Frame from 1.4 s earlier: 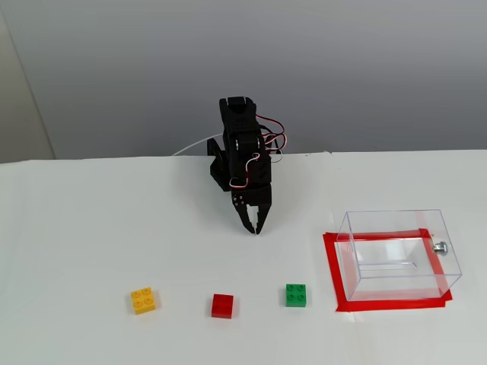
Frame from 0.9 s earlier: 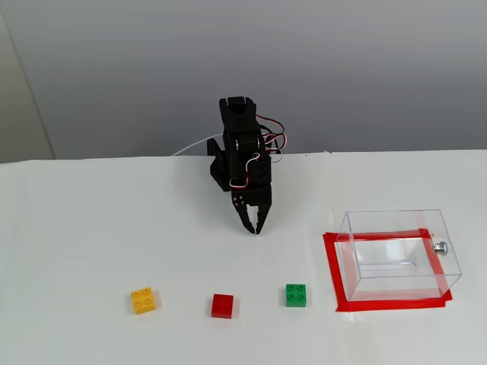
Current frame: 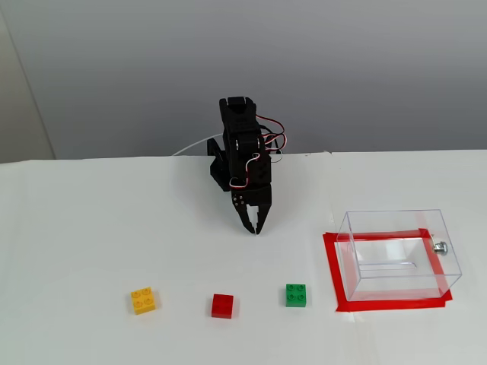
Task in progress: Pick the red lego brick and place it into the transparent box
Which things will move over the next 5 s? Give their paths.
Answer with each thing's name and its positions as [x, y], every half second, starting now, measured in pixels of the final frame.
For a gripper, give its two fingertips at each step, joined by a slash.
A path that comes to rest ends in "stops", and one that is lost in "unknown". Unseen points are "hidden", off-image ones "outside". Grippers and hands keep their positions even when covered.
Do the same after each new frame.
gripper: [255, 237]/[255, 237] [255, 237]/[255, 237] [255, 237]/[255, 237] [254, 236]/[254, 236] [254, 241]/[254, 241] [244, 261]/[244, 261] [240, 274]/[240, 274] [239, 280]/[203, 284] [237, 292]/[200, 292] [237, 298]/[201, 294] [241, 303]/[205, 298]

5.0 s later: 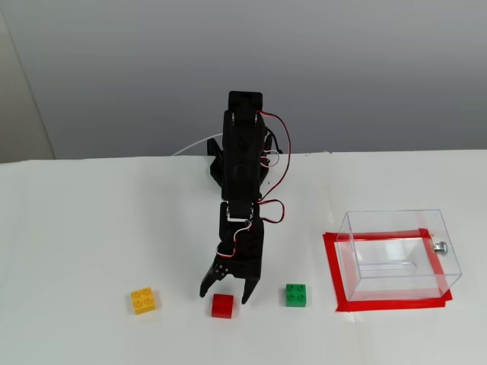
red lego brick: [222, 306] [224, 306] [226, 307] [228, 303] [229, 292] [230, 282] [262, 263] [315, 240] [368, 216] [382, 228] [387, 250]
gripper: [241, 303]/[205, 298] [240, 310]/[205, 305] [240, 312]/[206, 307] [240, 313]/[224, 311] [240, 311]/[223, 309] [241, 297]/[223, 296] [264, 278]/[245, 279] [334, 256]/[318, 263] [378, 218]/[369, 229] [395, 208]/[390, 220] [399, 227]/[395, 238]

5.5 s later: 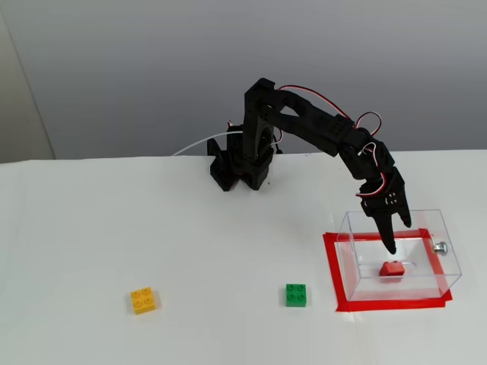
gripper: [406, 222]/[397, 247] [407, 223]/[404, 232] [412, 214]/[411, 216] [357, 195]/[355, 196] [295, 193]/[293, 194] [268, 213]/[265, 213] [254, 239]/[252, 239] [251, 256]/[249, 256] [249, 248]/[247, 248] [248, 235]/[246, 236] [248, 236]/[246, 236]

